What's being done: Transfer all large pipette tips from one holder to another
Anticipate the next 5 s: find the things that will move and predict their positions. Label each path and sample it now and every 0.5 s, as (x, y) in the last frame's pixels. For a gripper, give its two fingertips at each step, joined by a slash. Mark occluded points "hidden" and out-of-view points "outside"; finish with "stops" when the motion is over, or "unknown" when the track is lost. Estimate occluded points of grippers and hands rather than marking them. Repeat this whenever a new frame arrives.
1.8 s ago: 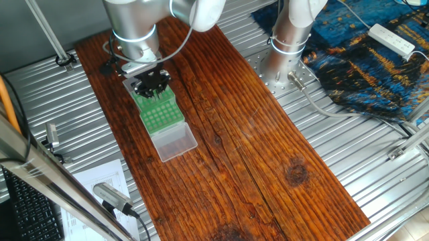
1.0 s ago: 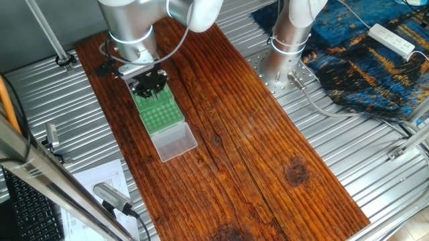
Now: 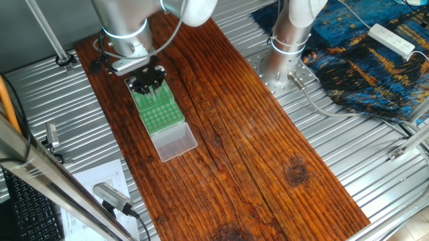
large clear pipette tip: (153, 96) (153, 93) (151, 91) (151, 89) (150, 88) (149, 87) (150, 85) (150, 84) (150, 85) (150, 87) (149, 91)
gripper: (153, 93)/(151, 95) (152, 89)/(149, 91) (149, 87)/(147, 88) (149, 86)/(146, 87) (147, 82)/(145, 83) (145, 79)/(143, 80) (144, 74)/(142, 76) (143, 73)/(140, 74) (144, 73)/(142, 75) (145, 79)/(142, 80) (147, 86)/(144, 88)

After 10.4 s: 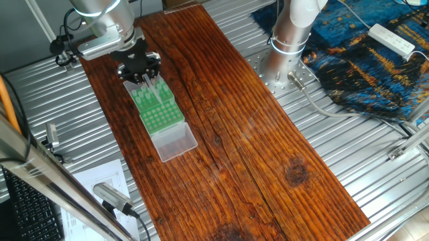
large clear pipette tip: (153, 90) (154, 90) (156, 91) (158, 96) (164, 109) stops
gripper: (151, 83)/(148, 85) (151, 84)/(149, 85) (154, 86)/(151, 87) (155, 85)/(152, 87) (156, 85)/(150, 87) (150, 85)/(145, 87) (148, 88)/(142, 89) (144, 92)/(138, 93) (137, 99)/(131, 100) (137, 100)/(132, 100) (140, 102)/(134, 101)

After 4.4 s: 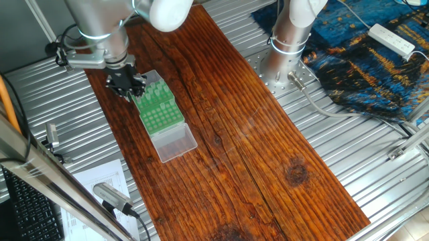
large clear pipette tip: (139, 103) (139, 103) (139, 103) (139, 103) (139, 103) (139, 103) (138, 101) (136, 97) (135, 93) (136, 91) (138, 88)
gripper: (137, 100)/(131, 100) (139, 101)/(134, 101) (141, 101)/(136, 101) (141, 101)/(136, 101) (139, 102)/(137, 101) (139, 100)/(136, 100) (138, 96)/(136, 96) (135, 91)/(133, 91) (131, 85)/(129, 85) (133, 81)/(130, 81) (134, 78)/(131, 78)

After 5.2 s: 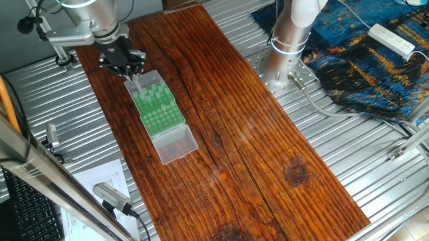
large clear pipette tip: (138, 87) (143, 91) (144, 95) (145, 97) (147, 99) (149, 100) (150, 100) (151, 101) (155, 113) stops
gripper: (135, 78)/(132, 78) (138, 81)/(135, 81) (139, 87)/(136, 87) (140, 89)/(138, 89) (145, 91)/(142, 91) (145, 91)/(142, 91) (146, 90)/(144, 90) (148, 92)/(145, 92) (150, 92)/(143, 92) (149, 89)/(142, 89) (143, 91)/(137, 91)

